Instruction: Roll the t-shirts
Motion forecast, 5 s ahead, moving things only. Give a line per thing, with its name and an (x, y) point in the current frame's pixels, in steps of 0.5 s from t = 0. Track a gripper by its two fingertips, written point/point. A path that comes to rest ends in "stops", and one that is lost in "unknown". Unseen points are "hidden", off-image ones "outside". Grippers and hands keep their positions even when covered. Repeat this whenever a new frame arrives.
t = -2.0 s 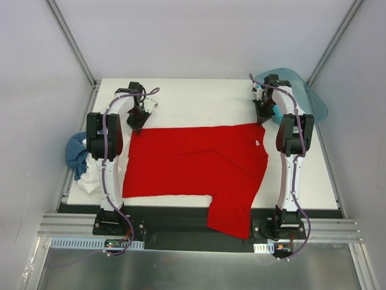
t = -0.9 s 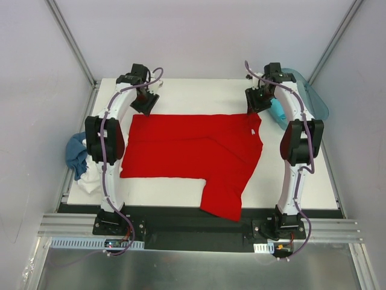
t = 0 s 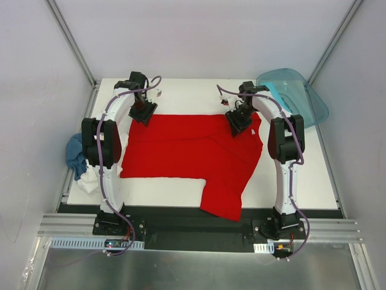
robot's left gripper: (141, 122)/(147, 126) (141, 122)/(147, 126) (141, 123)/(147, 126) (139, 130)/(146, 134) (172, 125)/(179, 127) (204, 139)/(212, 136) (215, 151)/(220, 149) (221, 154)/(226, 152) (219, 152)/(223, 150) (224, 152)/(228, 150) (225, 153)/(229, 152)
robot's right gripper: (234, 136)/(239, 133) (236, 134)/(237, 133) (233, 135)/(233, 135) (220, 134)/(224, 132) (238, 133)/(242, 131) (246, 131)/(247, 131) (248, 130)/(249, 130) stops

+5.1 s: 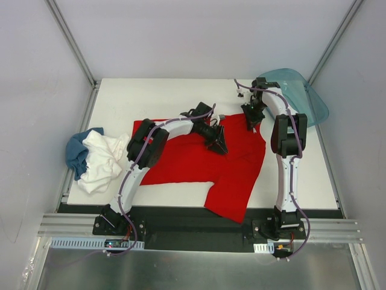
robot's left gripper: (225, 153)/(229, 152) (226, 153)/(227, 153) (216, 149)/(216, 149) (199, 147)/(203, 145) (170, 128)/(179, 128) (162, 130)/(171, 130) (159, 133)/(169, 133) (159, 132)/(169, 133) (158, 132)/(168, 133) (158, 132)/(168, 133) (157, 126)/(165, 128)
robot's right gripper: (249, 129)/(250, 129) (249, 129)/(250, 129) (249, 129)/(250, 129) (248, 128)/(250, 127) (248, 144)/(252, 141) (246, 168)/(246, 163) (247, 166)/(246, 162) (248, 168)/(247, 164) (247, 165)/(247, 164) (252, 167)/(252, 167) (255, 144)/(255, 139)

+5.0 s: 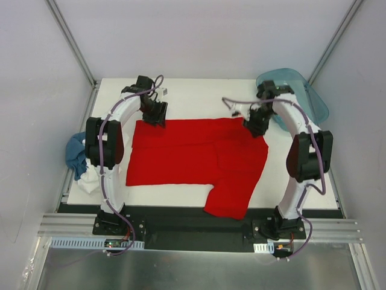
red t-shirt: (203, 158) (203, 157) (204, 150) (201, 141) stops
robot's left gripper: (157, 125)/(164, 127) (153, 127)/(154, 127) (153, 122)/(153, 122) (151, 112)/(152, 112) (137, 84)/(153, 89) (132, 128)/(147, 131) (119, 135)/(135, 135) (116, 138)/(131, 138) (124, 159)/(136, 158) (125, 164)/(135, 163) (129, 165)/(134, 165)
robot's right gripper: (254, 138)/(254, 134) (253, 128)/(253, 127) (255, 115)/(255, 115) (251, 109)/(251, 108) (247, 118)/(253, 107) (251, 198)/(247, 189) (243, 204)/(239, 198) (239, 201)/(238, 200) (241, 196)/(241, 196) (242, 196)/(242, 196) (244, 194)/(244, 194)

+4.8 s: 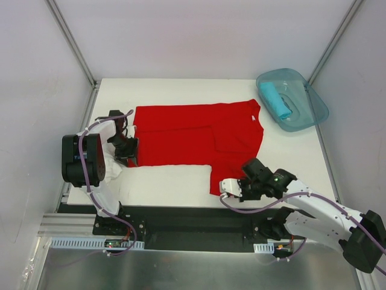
red t-shirt: (201, 141) (202, 138) (202, 132) (200, 127) (199, 126) (199, 125) (199, 124) (199, 124) (199, 124) (199, 128) (200, 133)
robot's left gripper: (128, 165)/(136, 165) (134, 161)/(134, 161) (133, 142)/(134, 142) (134, 136)/(134, 136) (134, 134)/(134, 135) (134, 131)/(135, 131) (133, 129)/(135, 129) (126, 121)/(135, 121) (141, 132)/(143, 132) (139, 137)/(141, 138) (137, 153)/(138, 153)
robot's right gripper: (243, 194)/(243, 194) (252, 176)/(252, 176) (262, 148)/(262, 148) (265, 129)/(265, 129) (261, 109)/(261, 109) (254, 101)/(254, 101) (249, 96)/(249, 96) (247, 106)/(254, 97) (253, 138)/(258, 131) (256, 148)/(257, 146) (262, 154)/(262, 154)

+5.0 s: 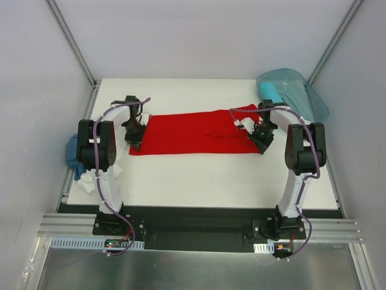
red t-shirt: (200, 132) (199, 138) (199, 144) (199, 144) (200, 144) (200, 143) (200, 143) (194, 142) (188, 141) stops
robot's left gripper: (137, 151)/(138, 151) (136, 146)/(142, 147) (140, 137)/(146, 138) (140, 140)/(146, 141) (141, 139)/(146, 140) (141, 138)/(147, 139) (147, 159)/(150, 164) (147, 166)/(149, 170) (161, 181)/(163, 186) (165, 174)/(165, 174) (169, 177)/(169, 178)
robot's right gripper: (262, 153)/(262, 153) (259, 137)/(263, 132) (241, 142)/(245, 138) (237, 143)/(240, 139) (238, 136)/(238, 136) (217, 114)/(220, 109) (240, 127)/(241, 126) (235, 125)/(235, 125) (220, 106)/(220, 106) (235, 109)/(235, 109) (234, 115)/(234, 115)

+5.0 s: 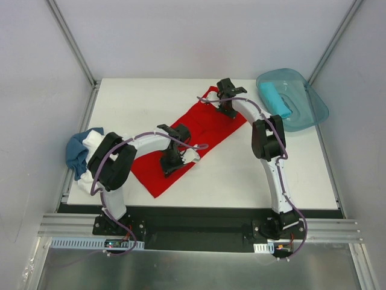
red t-shirt: (188, 141) (190, 143) (193, 144) (196, 144) (198, 144) (200, 143) (201, 143) (201, 143) (201, 143) (201, 140) (201, 136)
robot's left gripper: (168, 177)/(168, 177) (194, 182)/(195, 183) (190, 184)/(190, 186) (191, 188)/(191, 190) (209, 188)/(209, 190) (184, 125)/(194, 133) (154, 186)/(167, 184) (167, 193)/(176, 191) (172, 194)/(176, 193) (174, 194)/(174, 194) (175, 185)/(175, 185)
robot's right gripper: (234, 116)/(234, 116) (222, 102)/(222, 102) (228, 93)/(228, 93) (231, 111)/(231, 111) (231, 101)/(231, 101) (244, 78)/(262, 71) (227, 174)/(242, 175) (224, 198)/(234, 201) (220, 197)/(226, 199) (220, 198)/(220, 198) (223, 192)/(223, 192)

